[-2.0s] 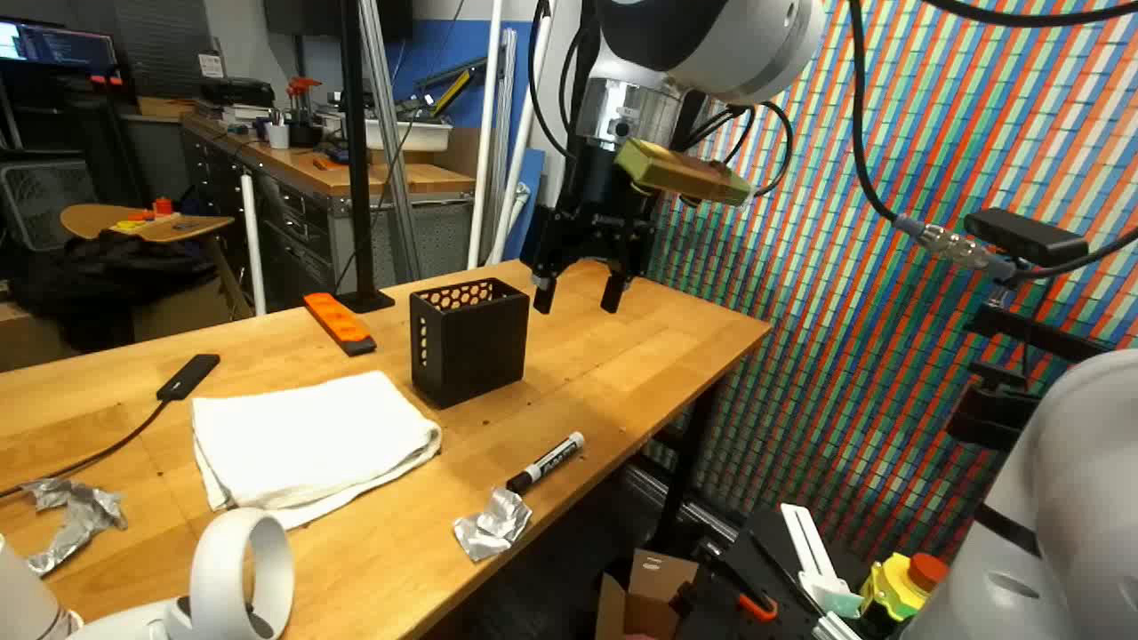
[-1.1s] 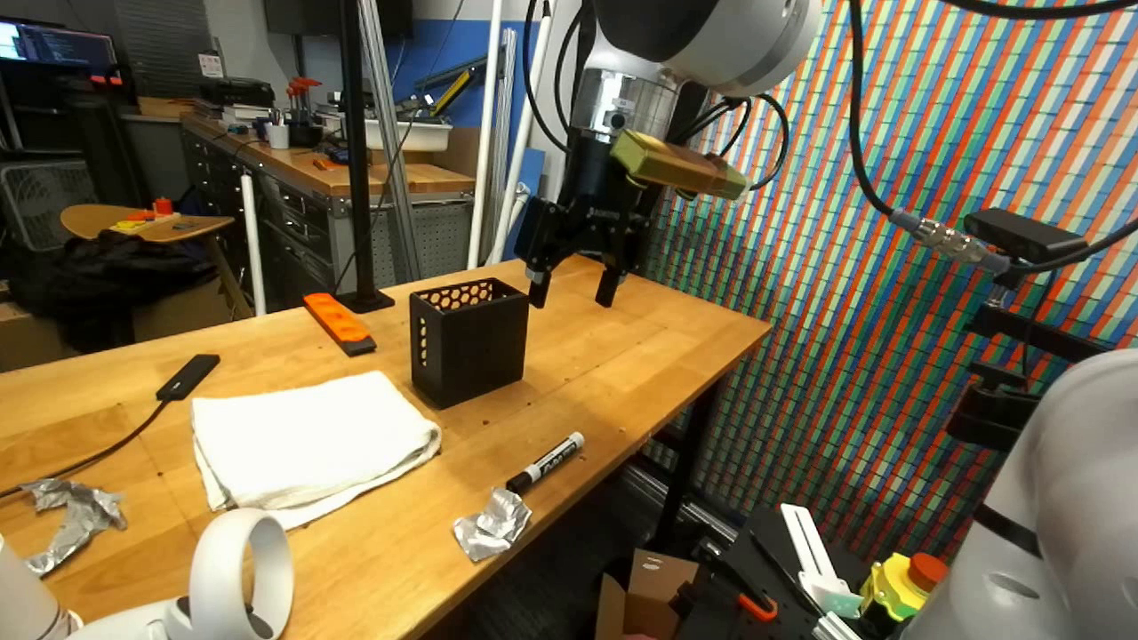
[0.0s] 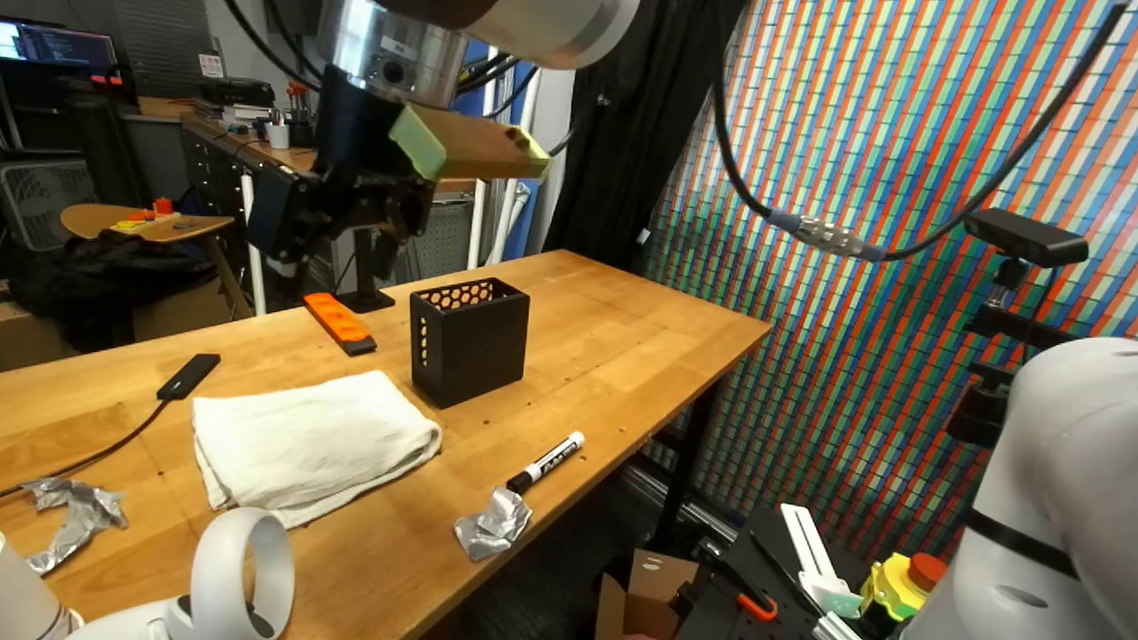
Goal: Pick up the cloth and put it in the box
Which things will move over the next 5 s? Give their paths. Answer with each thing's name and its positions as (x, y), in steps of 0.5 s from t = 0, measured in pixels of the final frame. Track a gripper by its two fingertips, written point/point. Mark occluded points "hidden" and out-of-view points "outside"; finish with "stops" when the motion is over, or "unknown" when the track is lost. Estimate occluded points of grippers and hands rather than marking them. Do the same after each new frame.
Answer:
white cloth: (309, 446) (309, 446) (309, 446) (315, 445) (325, 433) (343, 392) (407, 297) (453, 261) (479, 290) (491, 306) (485, 305)
gripper: (377, 275)/(295, 297) (325, 334)/(260, 371) (334, 400)/(290, 447) (334, 418)/(304, 461) (327, 438)/(317, 452) (326, 378)/(316, 387) (390, 265)/(379, 270) (457, 243)/(446, 246) (473, 286)/(463, 291) (482, 313)/(473, 318) (470, 332)/(459, 337)

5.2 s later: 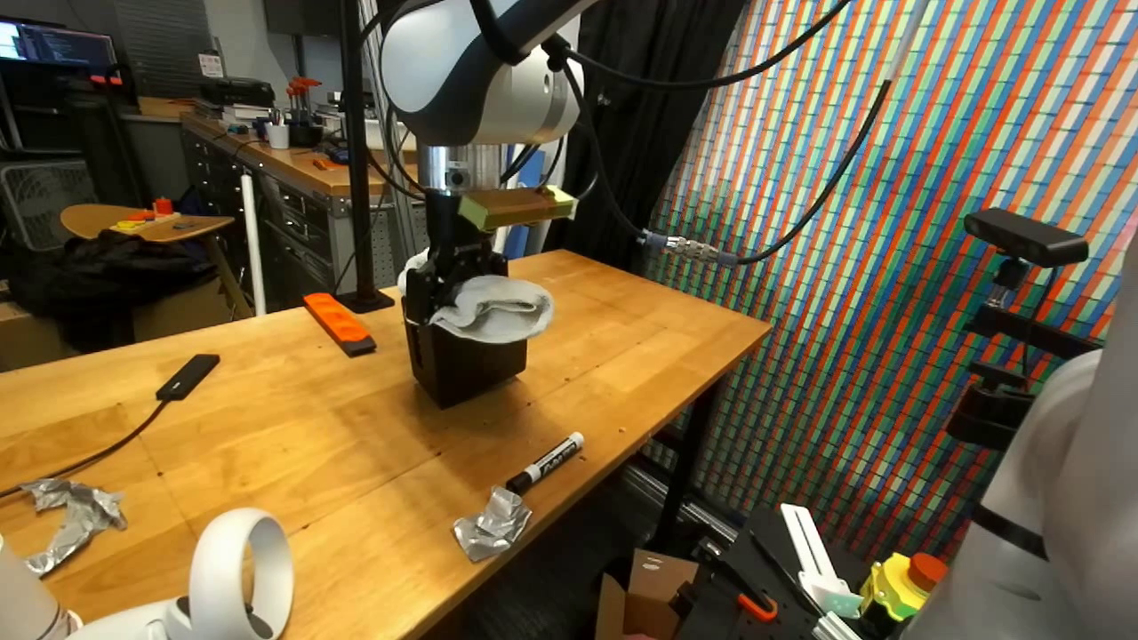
white cloth: (480, 304) (481, 308) (482, 313) (482, 315) (482, 315) (482, 315) (478, 306) (469, 308) stops
gripper: (469, 333)/(458, 338) (480, 313)/(462, 319) (503, 236)/(455, 246) (505, 212)/(468, 220) (485, 226)/(480, 228) (472, 266)/(472, 266) (470, 299)/(469, 299) (466, 353)/(465, 353) (468, 364)/(467, 364) (477, 329)/(477, 329) (511, 278)/(511, 278)

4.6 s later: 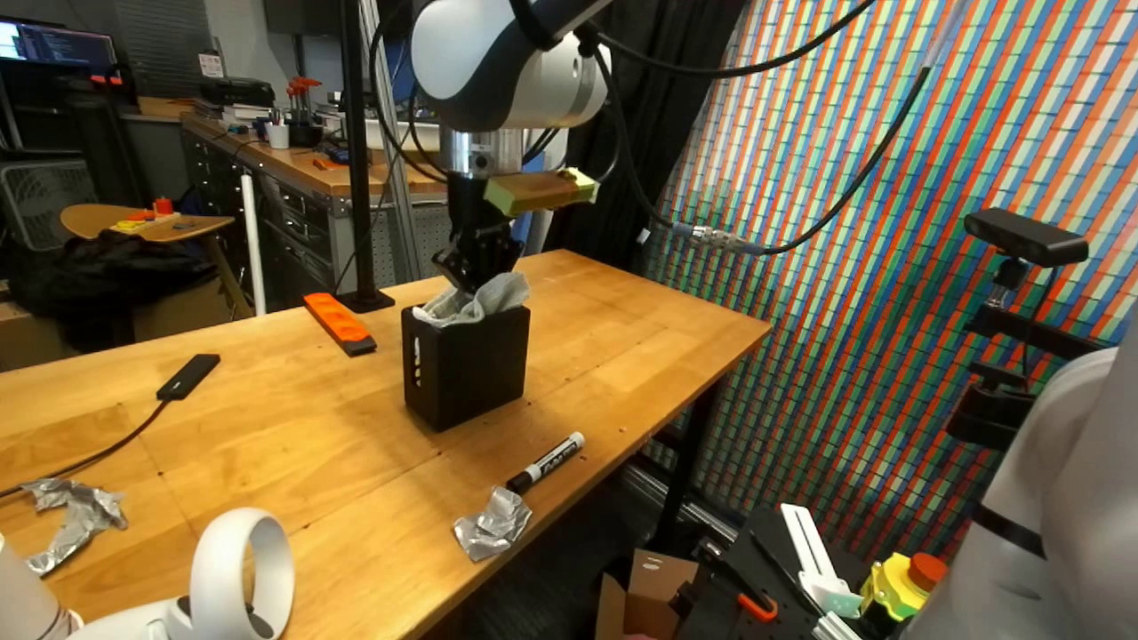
white cloth: (469, 318) (471, 315) (471, 315) (471, 315) (471, 315) (468, 319) (462, 328) (455, 336) (445, 342) (435, 348) (430, 350)
black perforated box: (466, 361) (466, 361) (466, 361) (466, 361) (466, 361) (465, 361) (462, 361) (457, 362) (447, 365) (437, 368) (432, 370)
gripper: (483, 315)/(482, 316) (518, 273)/(517, 273) (540, 270)/(539, 270) (538, 284)/(538, 284) (522, 289)/(522, 290) (499, 305)/(498, 305) (463, 313)/(462, 313) (439, 350)/(439, 350) (435, 381)/(435, 381) (438, 354)/(438, 354) (442, 266)/(442, 266)

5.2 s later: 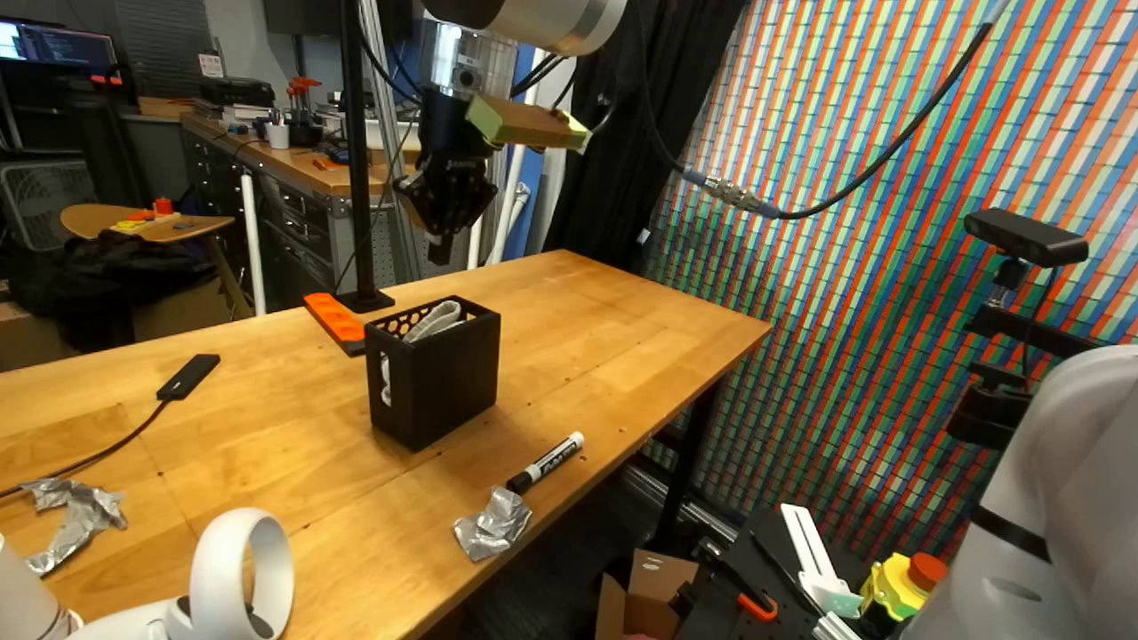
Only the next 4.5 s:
white cloth: (430, 350) (430, 350) (427, 353) (423, 355) (419, 358) (416, 367) stops
gripper: (440, 262)/(440, 262) (431, 290)/(430, 290) (428, 318)/(427, 318) (412, 330)/(412, 330) (412, 348)/(411, 349) (412, 371)/(411, 371) (406, 383)/(406, 383) (410, 335)/(410, 335) (415, 224)/(414, 224) (422, 203)/(405, 204)

